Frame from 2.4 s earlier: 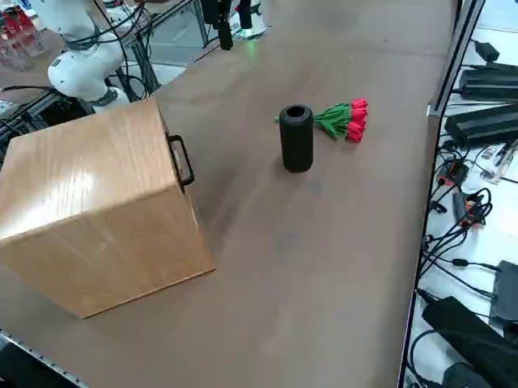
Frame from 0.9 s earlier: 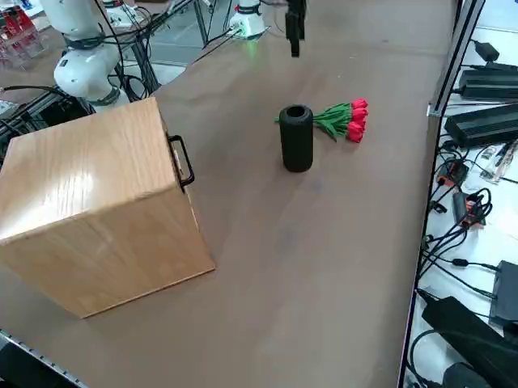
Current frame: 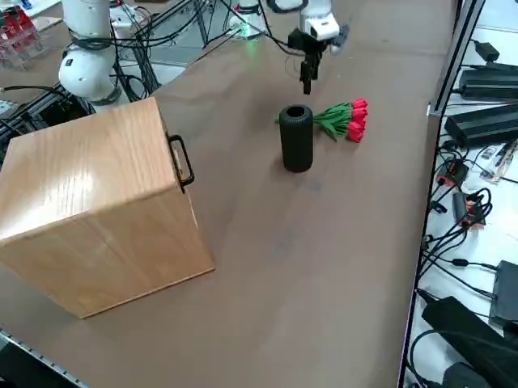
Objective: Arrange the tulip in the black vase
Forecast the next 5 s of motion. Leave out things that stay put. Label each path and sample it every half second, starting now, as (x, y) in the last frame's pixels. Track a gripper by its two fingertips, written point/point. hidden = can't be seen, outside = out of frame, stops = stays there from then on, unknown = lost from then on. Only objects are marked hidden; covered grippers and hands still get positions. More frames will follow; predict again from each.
red tulip bouquet: (332, 120) (332, 120) (332, 120) (332, 120) (332, 120) (332, 121) (332, 122) (332, 124) (334, 114) (337, 94) (341, 74)
gripper: (307, 93)/(315, 79) (300, 116)/(308, 103) (305, 120)/(314, 107) (303, 126)/(312, 113) (304, 127)/(313, 113) (303, 130)/(314, 117) (304, 132)/(314, 119) (307, 130)/(312, 125) (309, 128)/(311, 126) (316, 111)/(318, 109) (315, 80)/(316, 78)

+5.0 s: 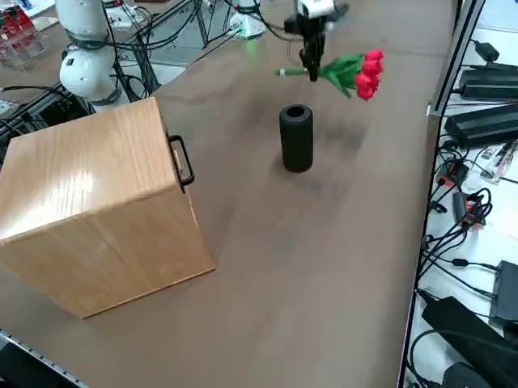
red tulip bouquet: (341, 74) (338, 54) (336, 34) (322, 23) (313, 20) (309, 26) (304, 31) (303, 37) (304, 42) (306, 47) (306, 55)
gripper: (315, 80)/(316, 78) (303, 64)/(306, 63) (302, 55)/(305, 55) (306, 50)/(310, 50) (306, 60)/(311, 60) (299, 71)/(303, 71) (297, 72)/(301, 72) (300, 77)/(304, 77) (303, 82)/(307, 82) (300, 89)/(304, 89) (299, 95)/(302, 95)

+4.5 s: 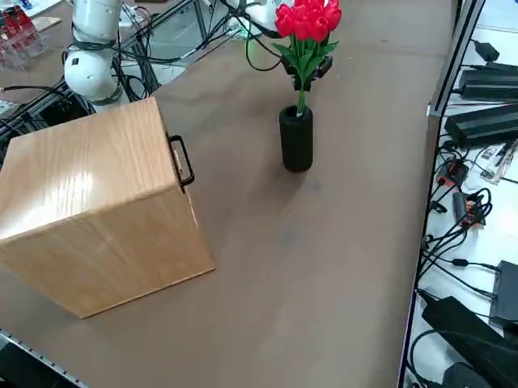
red tulip bouquet: (306, 47) (306, 55) (307, 62) (308, 75) (302, 86) (295, 96) (293, 95) stops
gripper: (300, 89)/(304, 89) (299, 95)/(302, 95) (297, 101)/(301, 102) (291, 108)/(301, 110) (283, 105)/(309, 111) (291, 85)/(322, 90) (293, 55)/(321, 61) (295, 35)/(322, 41) (291, 16)/(317, 20) (284, 31)/(307, 30) (279, 53)/(299, 44)

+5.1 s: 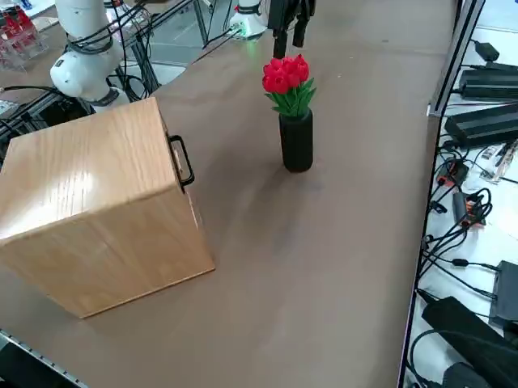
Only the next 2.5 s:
gripper: (277, 59)/(297, 48) (271, 74)/(289, 56) (271, 77)/(290, 55) (256, 58)/(275, 36) (240, 55)/(260, 34) (236, 48)/(255, 31)

